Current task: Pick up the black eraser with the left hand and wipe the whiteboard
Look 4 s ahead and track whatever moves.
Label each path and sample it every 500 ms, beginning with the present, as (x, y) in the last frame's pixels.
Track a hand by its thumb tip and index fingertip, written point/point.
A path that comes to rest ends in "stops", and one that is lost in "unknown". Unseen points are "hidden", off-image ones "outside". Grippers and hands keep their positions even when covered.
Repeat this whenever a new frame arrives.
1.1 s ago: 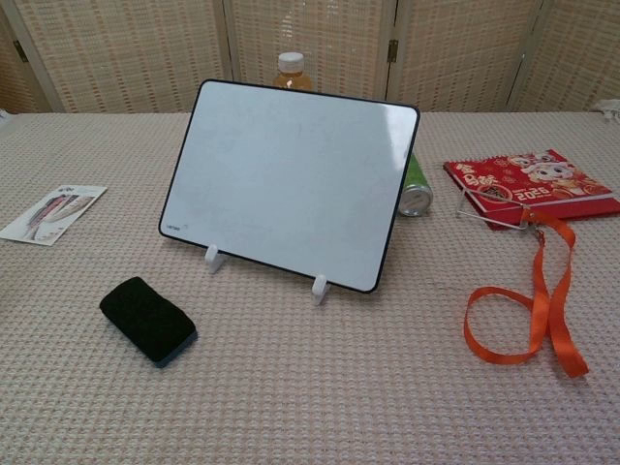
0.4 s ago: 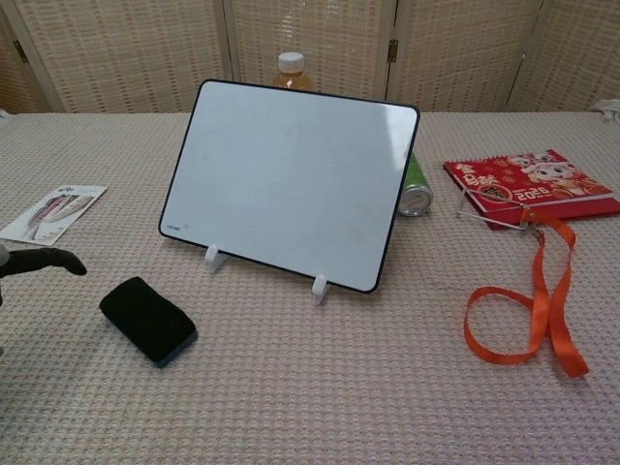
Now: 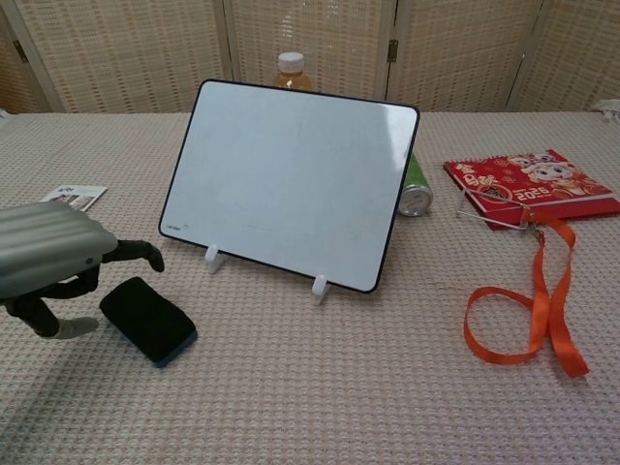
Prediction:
black eraser: (148, 322) (148, 322) (152, 315) (172, 230) (208, 179) (232, 175) (243, 179) stops
left robot hand: (97, 324)/(160, 269) (120, 333)/(166, 298) (131, 323)/(168, 294) (154, 242)/(178, 207) (194, 194)/(208, 157) (219, 190)/(231, 154) (232, 193)/(242, 158) (235, 197)/(248, 151) (232, 208)/(253, 118)

